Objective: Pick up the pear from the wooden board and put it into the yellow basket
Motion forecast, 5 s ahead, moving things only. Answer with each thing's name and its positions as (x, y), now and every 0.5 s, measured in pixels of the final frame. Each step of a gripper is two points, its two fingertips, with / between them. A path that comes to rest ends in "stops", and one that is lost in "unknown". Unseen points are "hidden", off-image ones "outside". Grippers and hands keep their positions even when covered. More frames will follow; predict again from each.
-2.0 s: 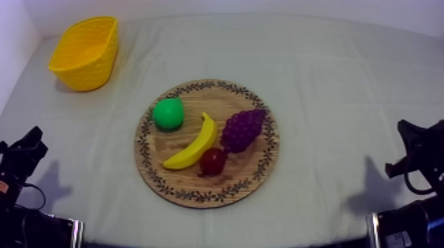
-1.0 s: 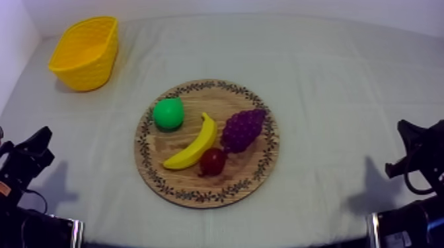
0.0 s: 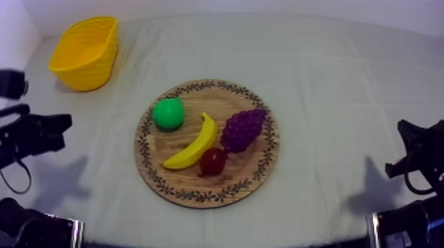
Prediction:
green toy pear: (169, 114) (169, 114) (169, 114) (169, 114) (169, 114) (169, 114) (169, 114) (169, 114) (168, 114) (166, 115) (166, 100)
robot's left gripper: (71, 123)/(71, 124) (78, 100)/(78, 100) (106, 75)/(106, 75) (140, 72)/(145, 72) (137, 72)/(165, 75) (123, 74)/(170, 79) (130, 81)/(176, 88) (144, 98)/(185, 107) (148, 107)/(187, 115) (153, 114)/(181, 120) (154, 102)/(183, 109)

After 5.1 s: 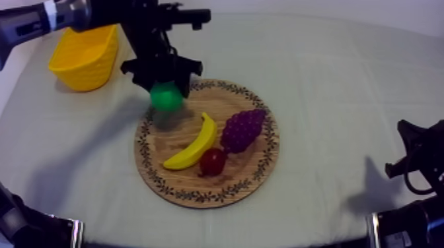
green toy pear: (166, 96) (157, 61) (155, 53) (132, 37) (87, 21) (77, 23) (69, 26) (76, 37) (84, 47) (96, 53) (99, 51)
robot's left gripper: (154, 94)/(184, 101) (146, 63)/(177, 69) (144, 56)/(176, 61) (122, 41)/(152, 44) (78, 28)/(105, 25) (56, 22)/(82, 17) (61, 34)/(86, 28) (70, 44)/(93, 39) (72, 54)/(98, 47) (67, 55)/(99, 47) (64, 47)/(97, 39)

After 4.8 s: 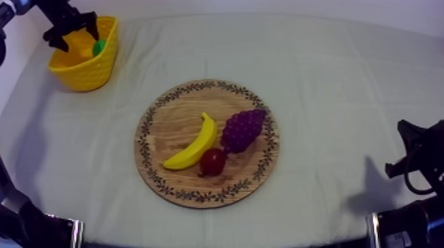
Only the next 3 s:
green toy pear: (101, 49) (96, 54) (95, 56) (99, 53) (94, 56) stops
robot's left gripper: (67, 53)/(99, 45) (55, 40)/(88, 32) (41, 39)/(65, 33) (25, 57)/(39, 53) (16, 67)/(18, 66) (13, 81)/(13, 81) (27, 116)/(27, 116)

